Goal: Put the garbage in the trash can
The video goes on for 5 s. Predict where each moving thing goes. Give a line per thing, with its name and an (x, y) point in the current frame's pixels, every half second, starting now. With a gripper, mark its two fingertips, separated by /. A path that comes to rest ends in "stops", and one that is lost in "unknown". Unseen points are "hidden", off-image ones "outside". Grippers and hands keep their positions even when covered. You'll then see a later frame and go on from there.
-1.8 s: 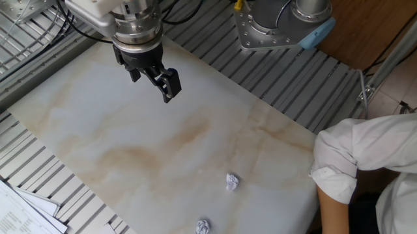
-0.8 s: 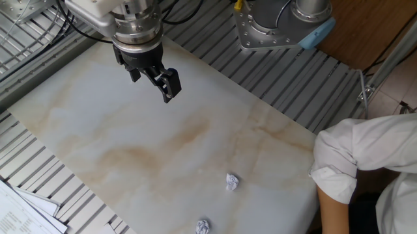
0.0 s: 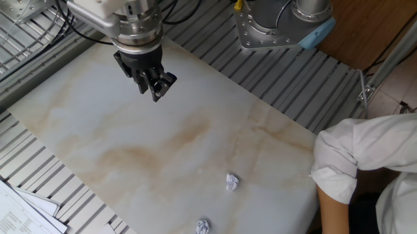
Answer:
gripper: (157, 97)/(144, 90) (154, 98)/(140, 91) (154, 102)/(136, 95) (156, 103)/(139, 96) (159, 101)/(142, 95) (166, 105)/(148, 100) (172, 114)/(160, 109) (191, 125)/(172, 118) (207, 141)/(184, 132) (219, 151)/(196, 141) (233, 163)/(209, 152)

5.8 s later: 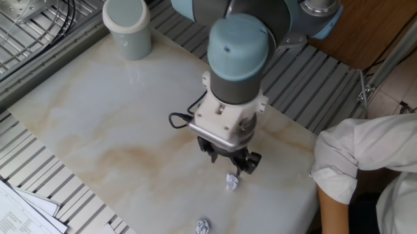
crumpled white paper ball: (232, 181) (232, 181) (232, 181) (232, 181) (232, 181) (232, 182) (229, 181) (225, 176) (213, 162) (198, 140) (186, 122)
gripper: (240, 172)/(217, 160) (243, 181)/(221, 169) (244, 187)/(223, 175) (242, 188)/(221, 177) (243, 188)/(224, 178) (241, 186)/(225, 178) (232, 186)/(231, 186) (229, 176)/(228, 176) (217, 166)/(216, 166) (197, 134)/(196, 134) (182, 119)/(181, 118)

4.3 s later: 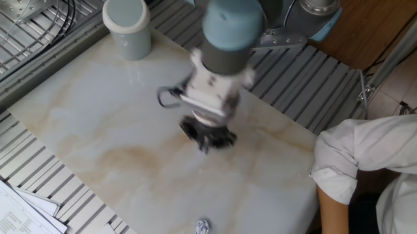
crumpled white paper ball: (203, 147) (191, 129) (178, 112) (167, 93) (161, 71) (158, 60) (155, 53) (152, 47) (145, 38) (136, 30) (128, 25)
gripper: (208, 154)/(207, 153) (193, 129)/(193, 129) (174, 105)/(174, 105) (170, 98)/(169, 98) (161, 77)/(160, 77) (166, 67)/(166, 67) (161, 59)/(160, 59) (154, 47)/(153, 47) (150, 40)/(149, 40) (140, 31)/(139, 31) (130, 27)/(129, 27)

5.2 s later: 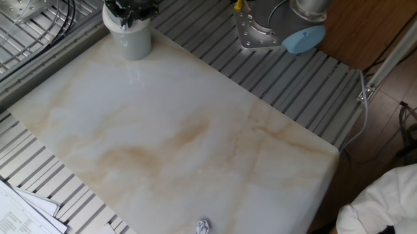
crumpled white paper ball: (125, 24) (127, 19) (130, 17) (133, 19) (137, 22) (136, 23) hidden hidden hidden hidden hidden
gripper: (126, 25)/(126, 25) (130, 19)/(129, 19) (131, 20)/(131, 20) (143, 22)/(121, 22) (142, 22)/(121, 22) (141, 20)/(122, 20) (143, 16)/(126, 17) (146, 22)/(129, 22) (154, 31)/(137, 32) (159, 50)/(158, 50) (171, 70)/(170, 70)

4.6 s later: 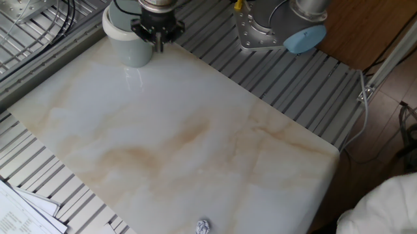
gripper: (160, 51)/(159, 51) (171, 71)/(171, 71) (187, 87)/(163, 82) (189, 111)/(165, 106) (188, 124)/(165, 118) (189, 153)/(165, 146) (194, 175)/(168, 167) (195, 183)/(169, 175) (206, 197)/(183, 189) (216, 200)/(193, 192) (216, 208)/(192, 201)

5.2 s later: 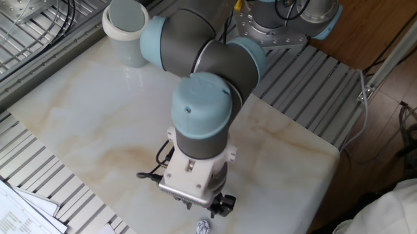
crumpled white paper ball: (203, 227) (203, 227) hidden hidden hidden hidden hidden (168, 150) (161, 126) (154, 101) (146, 84)
gripper: (214, 214)/(192, 206) (215, 219)/(194, 211) (215, 231)/(194, 222) outside/(198, 229) (203, 229)/(203, 228) (201, 205)/(200, 204) (184, 188)/(183, 188) (171, 149)/(170, 149) (161, 129)/(161, 129) (154, 98)/(154, 98) (146, 84)/(146, 84)

